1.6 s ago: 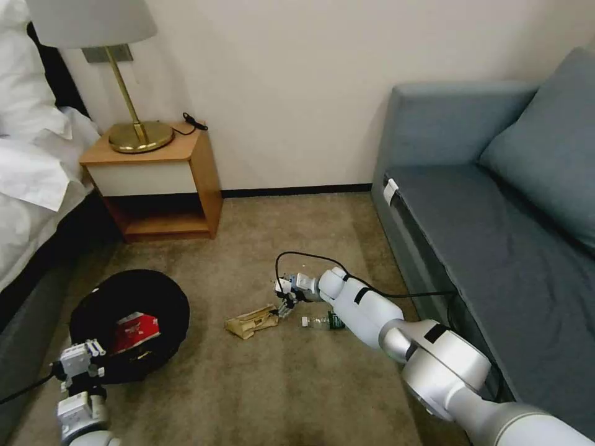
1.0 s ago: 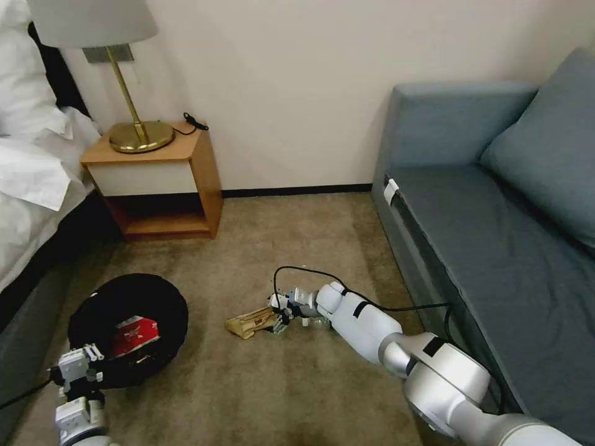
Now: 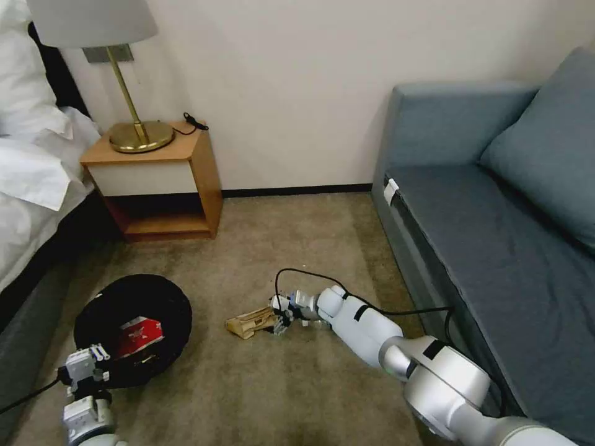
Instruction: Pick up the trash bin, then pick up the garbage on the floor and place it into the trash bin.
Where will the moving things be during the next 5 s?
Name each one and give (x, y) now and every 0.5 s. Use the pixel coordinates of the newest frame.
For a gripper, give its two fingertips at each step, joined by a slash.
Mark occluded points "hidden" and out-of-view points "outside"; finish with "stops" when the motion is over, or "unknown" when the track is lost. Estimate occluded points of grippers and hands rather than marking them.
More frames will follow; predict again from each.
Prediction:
trash bin with black liner: (133, 331) (136, 329) (139, 327) (141, 326) (143, 325) (140, 329) (141, 329) (145, 325) (148, 320) (152, 315) (159, 311)
plastic bottle with green label: (328, 321) (328, 321) (328, 321) (328, 321) (328, 321) (328, 322) (326, 324) (276, 305) (225, 285) (183, 279) (170, 290)
red packet: (139, 335) (142, 334) (145, 333) (147, 333) (148, 332) (146, 334) (147, 334) (150, 330) (153, 325) (157, 319) (164, 315)
robot's left gripper: (86, 330)/(89, 329) (90, 329)/(93, 327) (94, 324)/(97, 323) (95, 326)/(98, 325) (99, 323)/(102, 322) (95, 329)/(98, 328) (95, 329)/(99, 328) (99, 327)/(102, 326) (100, 323)/(103, 322) (109, 312)/(112, 311) (113, 307)/(116, 306)
robot's right gripper: (271, 298)/(264, 327) (254, 291)/(250, 322) (292, 282)/(289, 312) (314, 305)/(313, 336) (323, 304)/(321, 334) (331, 308)/(328, 337) (326, 315)/(324, 336) (325, 316)/(324, 324) (264, 275)/(261, 283) (177, 281)/(170, 290) (178, 294)/(171, 303)

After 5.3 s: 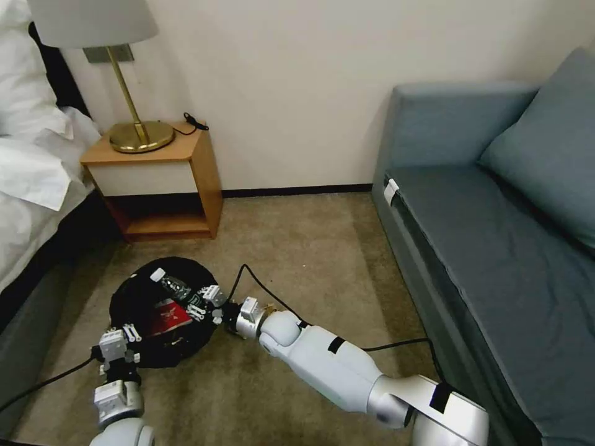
trash bin with black liner: (165, 312) (171, 309) (172, 307) (156, 305) (145, 304) (143, 306) (144, 306) (146, 306) (146, 307) (145, 307) (141, 308)
plastic bottle with green label: (178, 291) (174, 290) (172, 309) (159, 327) (150, 328) (148, 330) (148, 331) (151, 330) (150, 331) (150, 331) (145, 333)
crumpled brown paper bag: (253, 321) (253, 321) (253, 321) (253, 321) (253, 321) (253, 321) (253, 321) (253, 321) (252, 325) (250, 335) (250, 336)
red packet: (170, 316) (177, 314) (178, 311) (164, 308) (155, 309) (153, 311) (153, 311) (155, 311) (155, 311) (154, 311) (150, 313)
robot's left gripper: (120, 309)/(123, 308) (128, 306)/(131, 306) (128, 304)/(131, 303) (107, 304)/(110, 303) (95, 303)/(98, 302) (94, 308)/(98, 307) (97, 307)/(100, 306) (100, 306)/(103, 305) (100, 306)/(103, 305) (99, 305)/(102, 304) (92, 312)/(95, 311)
robot's right gripper: (181, 290)/(174, 299) (178, 288)/(170, 297) (179, 281)/(157, 310) (196, 253)/(166, 282) (260, 229)/(232, 249) (273, 239)/(245, 257) (272, 242)/(245, 261) (272, 245)/(245, 264) (271, 247)/(244, 266) (270, 249)/(243, 268) (267, 253)/(242, 274)

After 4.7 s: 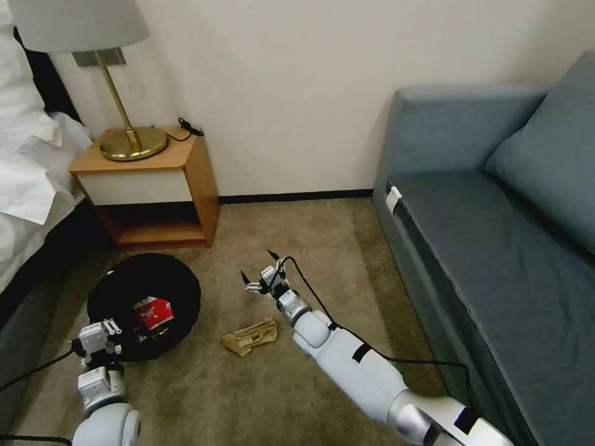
trash bin with black liner: (144, 307) (138, 309) (134, 311) (136, 311) (136, 311) (134, 311) (131, 312) (131, 315) (138, 314) (154, 304) (170, 294)
plastic bottle with green label: (149, 331) (143, 334) (139, 336) (140, 336) (141, 336) (140, 336) (138, 338) (137, 341) (144, 340) (161, 329) (179, 319)
crumpled brown paper bag: (250, 336) (250, 336) (250, 336) (250, 337) (252, 341) (252, 343) (249, 338) (246, 324) (237, 308) (218, 296) (200, 284)
red packet: (153, 311) (148, 315) (144, 318) (145, 318) (146, 318) (145, 317) (142, 319) (142, 321) (149, 320) (167, 311) (185, 302)
robot's left gripper: (98, 306)/(101, 305) (87, 312)/(90, 311) (88, 310)/(91, 309) (87, 310)/(91, 309) (90, 309)/(93, 308) (86, 311)/(89, 309) (85, 307)/(88, 306) (81, 314)/(84, 313) (89, 313)/(92, 312) (107, 297)/(110, 296) (131, 285)/(134, 284)
robot's right gripper: (268, 251)/(242, 272) (264, 257)/(242, 279) (259, 279)/(246, 306) (263, 307)/(254, 336) (267, 317)/(259, 342) (267, 327)/(264, 335) (265, 332)/(265, 332) (261, 316)/(261, 317) (256, 295)/(256, 295) (218, 265)/(218, 265) (196, 265)/(196, 265)

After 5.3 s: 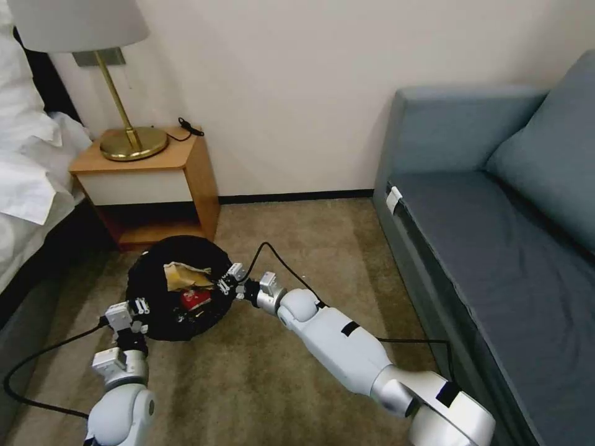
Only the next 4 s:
trash bin with black liner: (180, 288) (177, 289) (165, 287) (151, 281) (169, 294) (168, 300) stops
plastic bottle with green label: (189, 313) (186, 314) (179, 312) (164, 301) hidden hidden hidden hidden hidden
crumpled brown paper bag: (189, 277) (181, 286) (174, 283) (166, 288) (189, 294) hidden hidden hidden hidden
red packet: (195, 296) (193, 297) (186, 293) (172, 281) hidden hidden (189, 302) stops
robot's left gripper: (135, 284)/(138, 283) (133, 285)/(136, 284) (121, 288)/(124, 287) (101, 293)/(103, 291) (128, 313)/(129, 311) (104, 308)/(121, 293) (64, 266)/(119, 254) (122, 263)/(170, 258) (123, 264)/(171, 258)
robot's right gripper: (207, 274)/(207, 274) (206, 263)/(195, 276) (211, 230)/(182, 252) (276, 236)/(249, 253) (307, 247)/(281, 262) (322, 248)/(295, 261) (349, 244)/(318, 251) (371, 250)/(338, 253) (371, 250)/(338, 253)

